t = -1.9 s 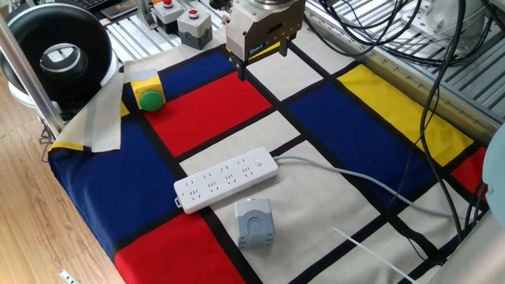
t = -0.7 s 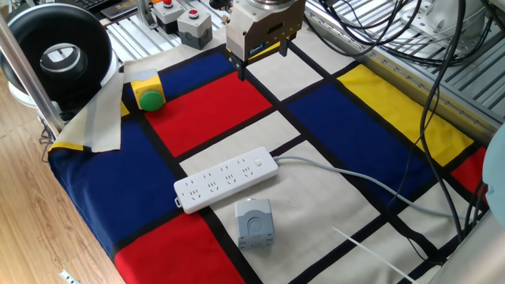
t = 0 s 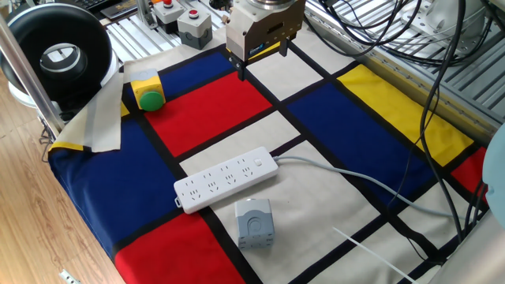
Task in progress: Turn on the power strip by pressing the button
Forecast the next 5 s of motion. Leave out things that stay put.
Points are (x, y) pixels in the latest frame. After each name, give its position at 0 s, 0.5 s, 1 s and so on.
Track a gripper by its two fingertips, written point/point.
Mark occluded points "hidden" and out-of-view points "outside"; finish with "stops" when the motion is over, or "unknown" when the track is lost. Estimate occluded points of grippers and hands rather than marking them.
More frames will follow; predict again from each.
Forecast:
gripper: (244, 77)/(283, 56) (244, 77)/(283, 56) (263, 66)/(266, 64) (264, 65)/(266, 63) (262, 66)/(264, 64) (269, 61)/(271, 59) (274, 70)/(281, 64) (272, 78)/(280, 72) (264, 87)/(272, 82) (260, 92)/(268, 87) (258, 91)/(266, 86)

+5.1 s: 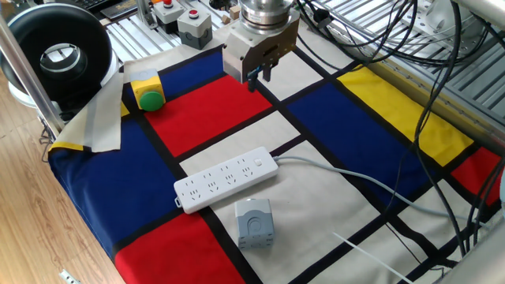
gripper: (252, 90)/(267, 80) (241, 89)/(256, 79) (235, 107)/(259, 97) (239, 122)/(263, 112) (239, 119)/(261, 105) (239, 112)/(259, 96) (241, 111)/(261, 97) (246, 127)/(268, 116) (247, 142)/(271, 132) (248, 147)/(271, 135) (245, 148)/(268, 136)

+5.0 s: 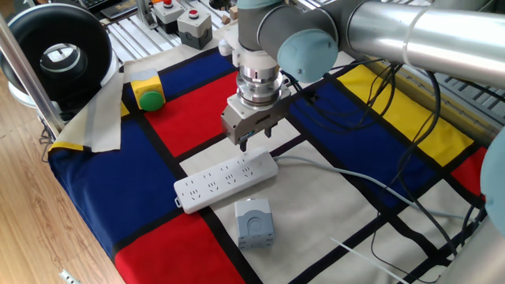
gripper: (245, 148)/(268, 136) (254, 151)/(278, 139) (263, 158)/(287, 146) (260, 159)/(285, 147) (256, 156)/(280, 145) (258, 158)/(283, 147) stops

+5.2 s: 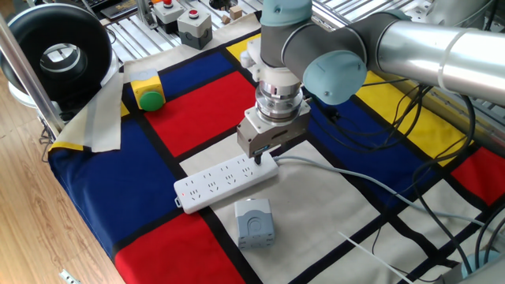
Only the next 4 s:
gripper: (260, 161)/(284, 150) (260, 161)/(285, 150) (261, 161)/(285, 150) (261, 161)/(285, 150) (261, 159)/(285, 148) (254, 153)/(279, 141) (241, 142)/(264, 127) (226, 133)/(248, 117) (228, 127)/(241, 115)

